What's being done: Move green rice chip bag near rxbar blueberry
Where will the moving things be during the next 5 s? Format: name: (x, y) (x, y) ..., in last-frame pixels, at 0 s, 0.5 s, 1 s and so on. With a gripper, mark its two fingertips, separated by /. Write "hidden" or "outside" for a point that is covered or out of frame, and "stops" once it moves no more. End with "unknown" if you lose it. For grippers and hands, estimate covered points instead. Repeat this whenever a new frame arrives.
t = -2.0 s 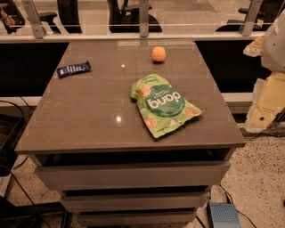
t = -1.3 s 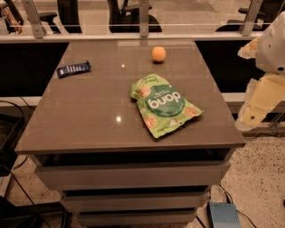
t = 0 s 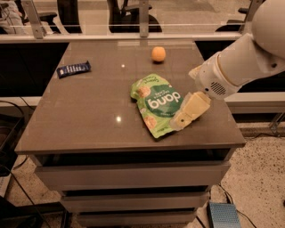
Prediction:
green rice chip bag: (164, 105) (164, 105) (164, 105) (163, 105) (161, 106) (160, 106) (159, 105) (155, 95) (158, 82) (155, 82) (144, 75)
robot gripper: (174, 126)/(190, 73) (170, 123)/(188, 72) (159, 119)/(180, 75) (151, 117)/(173, 81) (147, 118)/(164, 87) (147, 117)/(162, 89) (147, 116)/(159, 91) (147, 92)/(152, 81) (149, 71)/(152, 65) (146, 70)/(149, 64) (136, 63)/(138, 58)

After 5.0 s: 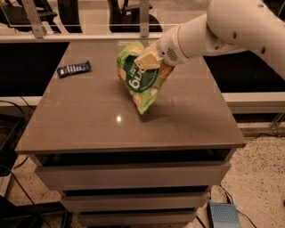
green rice chip bag: (144, 75) (134, 67) (127, 61) (115, 60) (106, 60) (104, 61) (103, 62) (100, 65) (92, 76) (93, 77) (94, 77)
blue rxbar blueberry bar: (74, 69) (74, 69) (74, 69) (74, 69) (74, 69) (72, 70) (71, 70) (69, 70) (63, 71) stops
robot gripper: (136, 63)/(138, 58) (127, 55)/(130, 50) (120, 50)/(122, 46) (109, 49)/(111, 45) (99, 50)/(102, 46) (98, 52)/(101, 48) (98, 54)/(100, 49) (96, 57)/(101, 49) (90, 68)/(100, 53) (99, 68)/(111, 52) (109, 67)/(122, 51)

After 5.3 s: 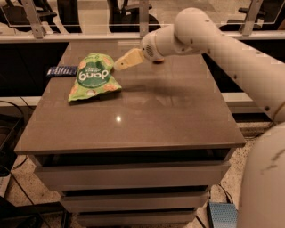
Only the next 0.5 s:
robot gripper: (115, 67)/(129, 51) (137, 69)/(153, 46)

